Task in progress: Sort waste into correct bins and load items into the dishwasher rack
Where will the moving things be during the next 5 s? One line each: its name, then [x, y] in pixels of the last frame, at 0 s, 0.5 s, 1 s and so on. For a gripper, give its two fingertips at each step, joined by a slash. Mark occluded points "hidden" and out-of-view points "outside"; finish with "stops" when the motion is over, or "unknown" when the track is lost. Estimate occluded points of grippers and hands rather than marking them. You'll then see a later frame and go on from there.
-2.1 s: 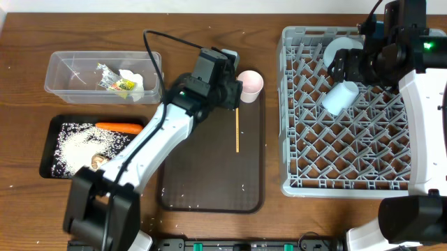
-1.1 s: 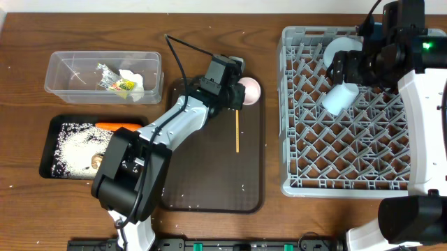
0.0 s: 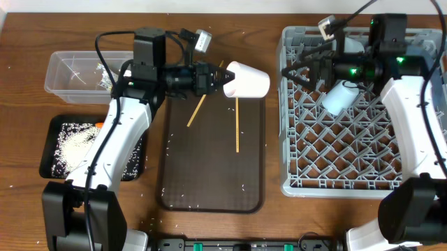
pink cup: [247, 80] [248, 81] [247, 80] [249, 78] [270, 72] [311, 78] [334, 91] [356, 105] [372, 113] [371, 109] [366, 106]
robot's left gripper: [235, 75]/[235, 75] [236, 76]/[237, 76] [238, 73]/[238, 73] [236, 71]/[239, 73] [234, 69]/[237, 71] [216, 80]/[223, 79] [206, 86]/[213, 85] stops
robot's right gripper: [283, 72]/[295, 59] [268, 90]/[264, 72] [251, 96]/[248, 82] [252, 94]/[249, 83] [266, 81]/[271, 77] [327, 85]/[343, 88] [372, 108]/[392, 115] [368, 116]/[387, 123] [363, 115]/[384, 122] [361, 103]/[383, 112] [347, 105]/[369, 113]

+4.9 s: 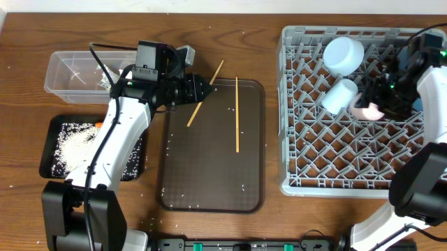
wooden chopstick: [237, 114] [237, 114] [237, 114] [237, 114] [237, 114] [237, 114] [237, 114] [237, 114] [237, 115] [253, 101] [281, 88]
robot's left gripper: [204, 89]/[212, 88] [204, 90]/[212, 89] [204, 90]/[212, 89] [206, 92]/[218, 93] [197, 95]/[215, 99] [165, 97]/[185, 94] [160, 101]/[180, 97] [157, 101]/[177, 97] [157, 101]/[177, 97] [156, 101]/[176, 98] [153, 101]/[173, 97]
robot's right gripper: [355, 105]/[376, 114] [346, 103]/[368, 111] [368, 67]/[394, 78] [337, 61]/[371, 70] [294, 61]/[328, 62] [242, 61]/[270, 58] [234, 85]/[248, 84] [230, 99]/[242, 98] [235, 98]/[235, 98] [246, 88]/[246, 88] [295, 64]/[295, 64]

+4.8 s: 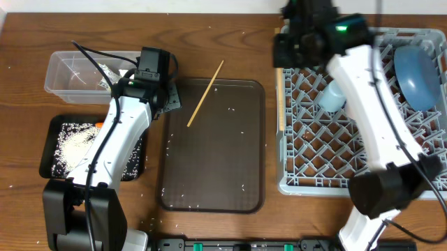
wooden chopstick: [279, 79] [284, 102] [286, 115] stops
wooden chopstick: [205, 93] [205, 93] [205, 93] [205, 93] [203, 93] [200, 93] [204, 95] [211, 98] [257, 85] [288, 87] [292, 100]
robot's left gripper: [154, 101]/[174, 97] [153, 101]/[173, 98] [152, 102]/[173, 98] [126, 106]/[158, 95] [125, 107]/[157, 96] [124, 111]/[157, 100] stops
robot's right gripper: [279, 58]/[279, 58] [291, 76]/[295, 76] [269, 62]/[293, 62] [209, 58]/[231, 56] [204, 80]/[223, 80] [193, 87]/[207, 88] [197, 91]/[199, 91] [210, 91]/[210, 91] [282, 55]/[282, 55] [290, 85]/[290, 85] [285, 82]/[305, 83]

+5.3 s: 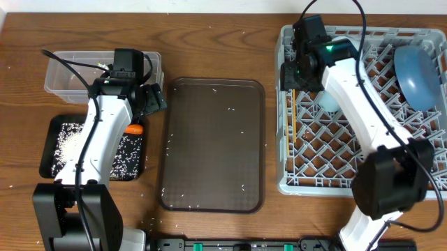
robot's left gripper: [124, 113]/[157, 102] [124, 113]/[157, 102] [124, 113]/[157, 102] [124, 113]/[157, 102] [124, 113]/[156, 102] [124, 113]/[156, 102] [124, 113]/[156, 102] [124, 113]/[156, 102] [112, 112]/[146, 101] [87, 105]/[126, 88] [92, 118]/[128, 104]
robot's right gripper: [284, 82]/[306, 82] [309, 68]/[354, 67] [326, 80]/[375, 80] [350, 104]/[395, 108] [333, 134]/[372, 136] [330, 139]/[369, 139] [328, 142]/[366, 142] stops

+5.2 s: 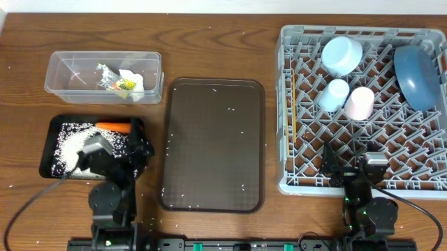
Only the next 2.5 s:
robot's left gripper: [102, 131]/[136, 120] [107, 144]/[141, 134] [113, 146]/[146, 138] stops

